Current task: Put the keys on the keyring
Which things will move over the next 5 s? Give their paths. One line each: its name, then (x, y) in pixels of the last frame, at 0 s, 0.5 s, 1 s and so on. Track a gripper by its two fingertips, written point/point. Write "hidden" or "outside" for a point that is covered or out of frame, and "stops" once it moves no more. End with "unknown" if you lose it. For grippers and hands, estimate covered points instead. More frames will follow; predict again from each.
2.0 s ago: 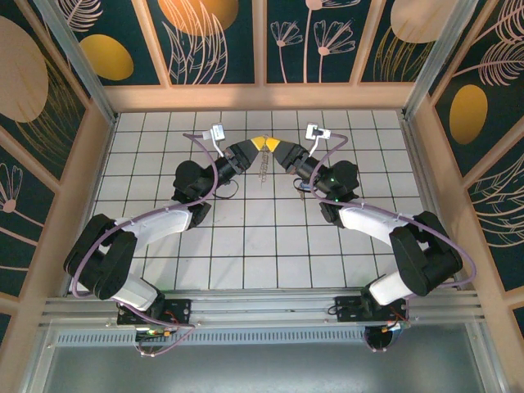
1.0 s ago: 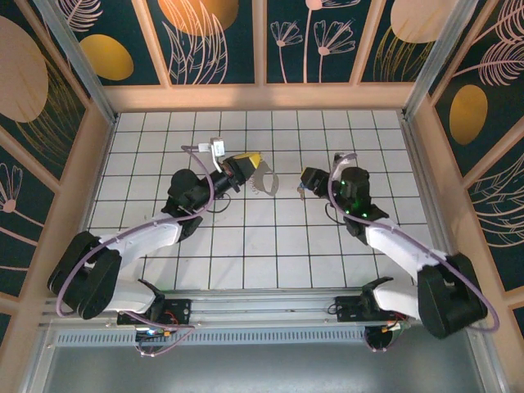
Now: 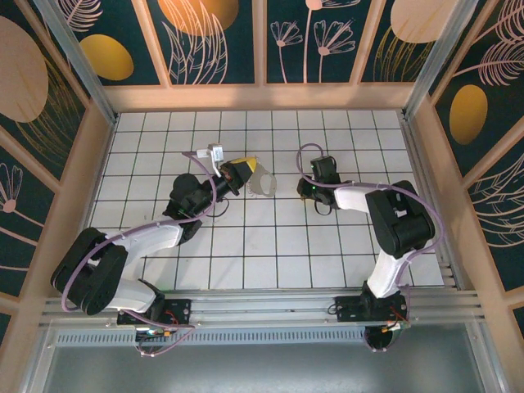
keyring with flat metal holder: (262, 179) (261, 180) (262, 180) (264, 183) (268, 183) (273, 182) (277, 185) (279, 187) (277, 188) (274, 188) (272, 189)
key with blue tag: hidden hidden hidden (299, 188) (295, 174) (295, 170) (293, 171) (288, 171) (285, 171) (282, 171) (278, 170)
robot's left gripper: (254, 160)/(254, 160) (255, 160)/(255, 160) (255, 159)/(255, 159) (257, 162)/(257, 162) (262, 162)/(262, 162) (269, 161)/(269, 161) (274, 164)/(274, 164) (277, 166)/(277, 166) (274, 167)/(274, 167) stops
robot's right gripper: (302, 186)/(308, 188) (302, 184)/(303, 184) (305, 188)/(306, 188) (304, 184)/(304, 184) (300, 166)/(300, 166) (300, 164)/(300, 164) (301, 165)/(301, 165) (294, 166)/(295, 165) (293, 165)/(293, 165) (290, 166)/(290, 166) (283, 165)/(283, 165)

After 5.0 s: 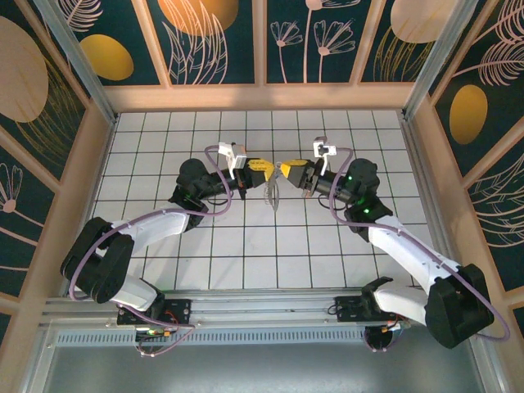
keyring with flat metal holder: (272, 189) (273, 187) (273, 186) (273, 186) (273, 186) (275, 182) (276, 179) (277, 176) (278, 173) stops
robot's left gripper: (273, 167)/(273, 167) (273, 167)/(273, 167) (273, 167)/(273, 167) (273, 166)/(273, 166) (273, 164)/(273, 165) (275, 159)/(275, 159) (275, 155)/(275, 155) (278, 152)/(278, 152) stops
robot's right gripper: (283, 165)/(283, 165) (281, 166)/(281, 166) (283, 164)/(283, 164) (283, 170)/(283, 170) (284, 171)/(289, 167) (297, 158)/(303, 155) (297, 144)/(302, 144) (290, 146)/(293, 145) (285, 150)/(287, 149) (283, 152)/(284, 151) (283, 152)/(283, 152)

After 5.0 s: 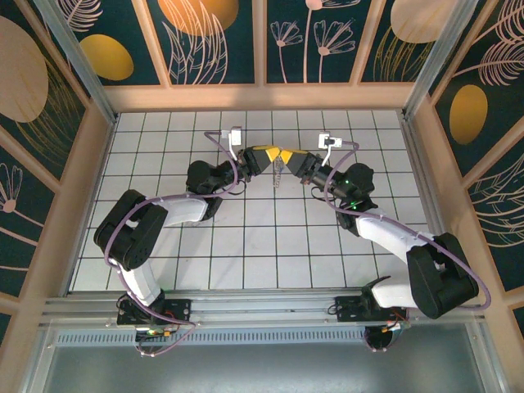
keyring with flat metal holder: (278, 170) (277, 171) (281, 165) (278, 158) (275, 159) (274, 162) (274, 162) (274, 163) (273, 163) (270, 160) (268, 160)
key with blue tag: (279, 164) (278, 164) (283, 157) (283, 149) (280, 150) (277, 152) (277, 152) (277, 152) (278, 151) (273, 149) (271, 148)
robot's left gripper: (278, 149)/(278, 149) (277, 148)/(277, 149) (257, 134)/(261, 139) (253, 131)/(260, 135) (262, 131)/(268, 137) (268, 135)/(272, 140) (271, 139)/(273, 142) (272, 140)/(272, 141) (271, 140)/(271, 140) (268, 136)/(268, 136) (267, 135)/(267, 135)
robot's right gripper: (283, 152)/(283, 152) (282, 152)/(282, 152) (288, 147)/(288, 147) (287, 138)/(287, 138) (282, 137)/(282, 137) (280, 140)/(280, 140) (276, 142)/(276, 142) (276, 142)/(276, 142) (280, 141)/(281, 139) (287, 146)/(290, 145) (275, 152)/(279, 149)

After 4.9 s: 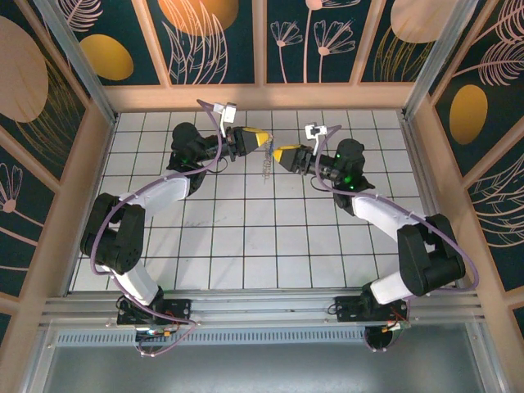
keyring with flat metal holder: (268, 160) (268, 161) (267, 161) (266, 160) (263, 160) (257, 154) (261, 156) (264, 160) (260, 160) stops
robot's right gripper: (275, 152)/(279, 150) (272, 154)/(278, 151) (272, 154)/(278, 151) (269, 148)/(274, 144) (268, 150)/(268, 150) (262, 155)/(262, 155) (260, 158)/(263, 154) (281, 158)/(294, 149) (291, 152)/(313, 148) (308, 147)/(332, 150) (301, 141)/(312, 145)

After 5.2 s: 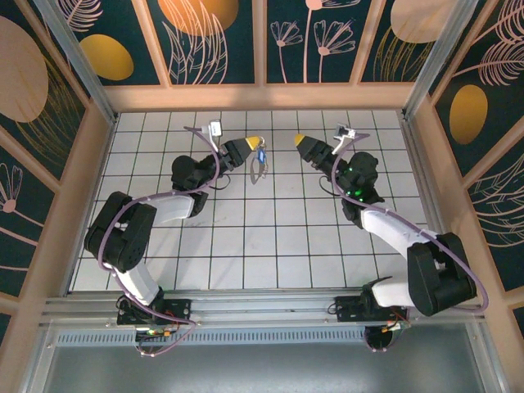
keyring with flat metal holder: (260, 163) (263, 165) (261, 165) (260, 165) (262, 165) (271, 156) (279, 148) (281, 148) (274, 152) (270, 154) (271, 155)
key with blue tag: (261, 154) (266, 156) (265, 155) (264, 155) (264, 155) (273, 147) (281, 139) (282, 140) (277, 144) stops
robot's left gripper: (258, 139)/(258, 139) (262, 140)/(262, 140) (262, 140)/(262, 140) (262, 140)/(262, 140) (262, 139)/(262, 139) (263, 140)/(263, 140) (258, 127)/(261, 130) (264, 125)/(268, 128) (268, 128)/(272, 130) stops
robot's right gripper: (298, 136)/(304, 139) (277, 134)/(279, 135) (270, 136)/(271, 136) (266, 139)/(267, 139) (266, 141)/(267, 141) (267, 143)/(267, 143) (286, 127)/(286, 127) (283, 130)/(283, 130) (280, 132)/(280, 132) stops

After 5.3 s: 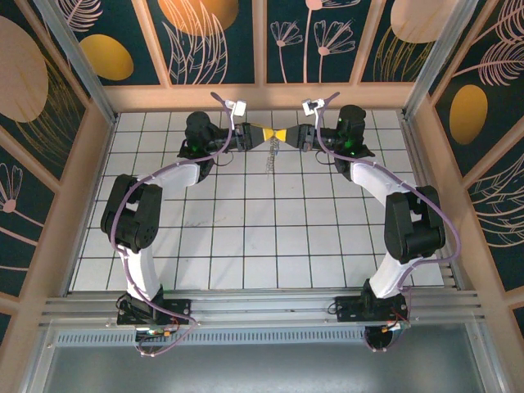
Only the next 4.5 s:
keyring with flat metal holder: (271, 156) (274, 160) (276, 164) (275, 163) (272, 160) (274, 159) (272, 157) (268, 156) (262, 154) (259, 155)
robot's right gripper: (277, 134)/(277, 134) (277, 134)/(277, 134) (283, 131)/(285, 130) (292, 158)/(300, 157) (279, 162)/(289, 159) (274, 151)/(284, 148) (277, 152)/(277, 152) (271, 155)/(271, 155) (265, 156)/(266, 156) (265, 157)/(266, 156)

